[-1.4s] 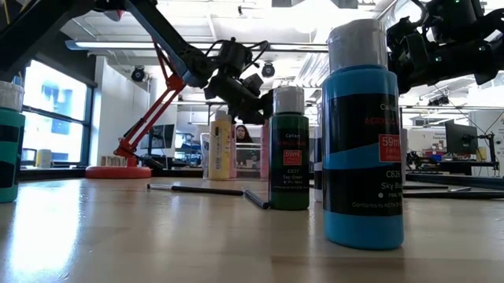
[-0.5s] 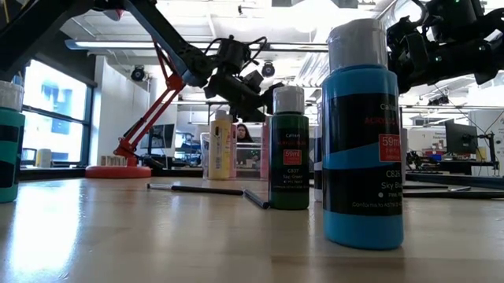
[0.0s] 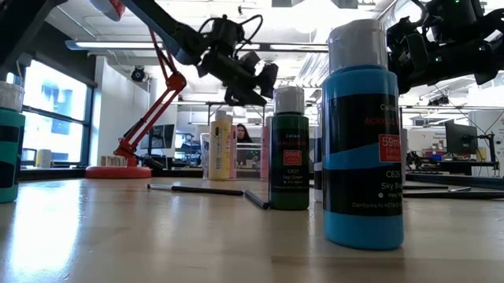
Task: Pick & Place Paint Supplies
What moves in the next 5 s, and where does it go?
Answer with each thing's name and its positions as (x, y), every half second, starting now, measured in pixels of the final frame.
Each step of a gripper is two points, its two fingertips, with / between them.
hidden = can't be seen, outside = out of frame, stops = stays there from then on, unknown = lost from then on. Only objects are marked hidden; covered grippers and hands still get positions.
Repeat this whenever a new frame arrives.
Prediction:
robot's left gripper: (267, 103)/(279, 99) (258, 95)/(266, 92) (242, 86)/(248, 84) (245, 86)/(250, 83) (251, 82)/(257, 80) (230, 85)/(238, 85) (230, 93)/(242, 89) (235, 89)/(244, 88) (223, 103)/(233, 101) (223, 108)/(233, 106) (223, 111)/(232, 111)

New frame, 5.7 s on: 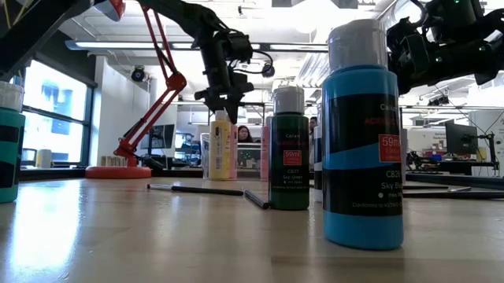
pink paint bottle: (228, 149) (229, 149) (229, 149) (235, 149) (242, 149) (248, 149) stops
robot's left gripper: (223, 125)/(233, 125) (228, 124)/(234, 124) (228, 124)/(234, 124) (236, 121)/(243, 121) (246, 117)/(252, 116) (249, 124)/(255, 124) stops

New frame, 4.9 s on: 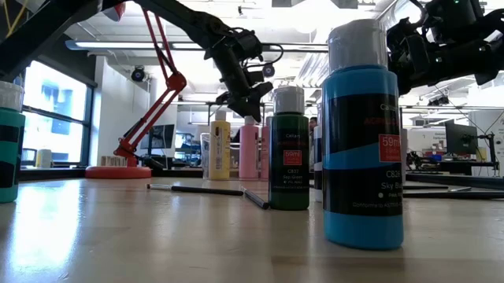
robot's left gripper: (251, 123)/(258, 123) (253, 123)/(260, 122) (252, 123)/(264, 122) (251, 123)/(264, 122) (251, 117)/(263, 115) (250, 106)/(262, 102) (250, 97)/(262, 91) (255, 91)/(266, 85) (262, 67)/(270, 62) (268, 72)/(275, 66) (242, 54)/(249, 47)
robot's right gripper: (345, 87)/(345, 87) (345, 87)/(345, 87) (345, 87)/(345, 87) (345, 87)/(345, 87) (345, 87)/(345, 87) (345, 88)/(345, 88) (345, 88)/(345, 88) (345, 88)/(345, 88) (346, 90)/(346, 90) (350, 100)/(350, 100) (350, 99)/(350, 99)

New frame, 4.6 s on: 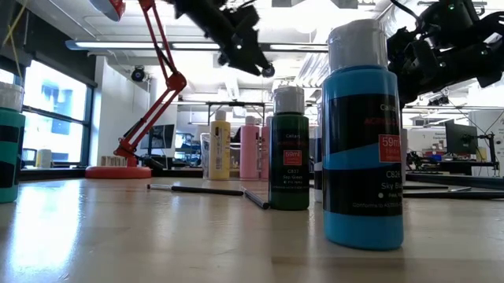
robot's left gripper: (260, 75)/(268, 68) (237, 53)/(243, 47) (211, 80)/(217, 77) (208, 107)/(215, 107) (206, 115)/(213, 115) (208, 115)/(214, 114) (212, 114)/(212, 114) (208, 125)/(208, 125) (208, 127)/(208, 127) (215, 133)/(215, 133) (214, 133)/(214, 133)

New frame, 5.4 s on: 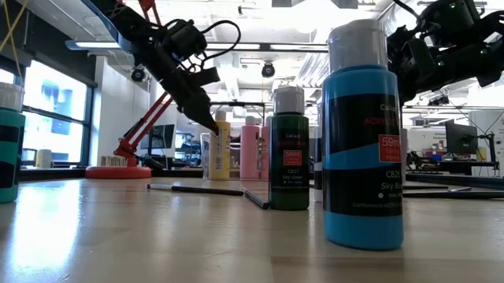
yellow paint bottle: (220, 147) (222, 147) (223, 148) (224, 148) (225, 148) (225, 148) (224, 149) (227, 149) stops
robot's left gripper: (217, 130)/(217, 130) (219, 140)/(219, 140) (223, 138)/(223, 138) (225, 139)/(225, 139) (229, 143)/(229, 143) (224, 139)/(224, 139) (217, 139)/(217, 139) (224, 145)/(224, 145) (219, 146)/(219, 146) (221, 145)/(221, 145) (218, 147)/(218, 147)

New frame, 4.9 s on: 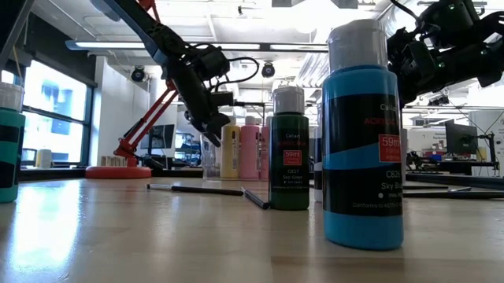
robot's left gripper: (218, 147)/(218, 147) (219, 147)/(219, 147) (219, 148)/(219, 148) (218, 148)/(218, 148) (226, 143)/(226, 143) (223, 144)/(223, 144) (218, 140)/(218, 140) (224, 139)/(224, 139) (220, 139)/(220, 139) (246, 105)/(246, 105) (228, 110)/(228, 110)
robot's right gripper: (349, 100)/(349, 100) (344, 85)/(344, 85) (344, 86)/(344, 86) (344, 88)/(344, 88) (344, 88)/(344, 88) (344, 88)/(344, 88) (344, 88)/(344, 89) (344, 88)/(344, 89) (346, 93)/(346, 93) stops

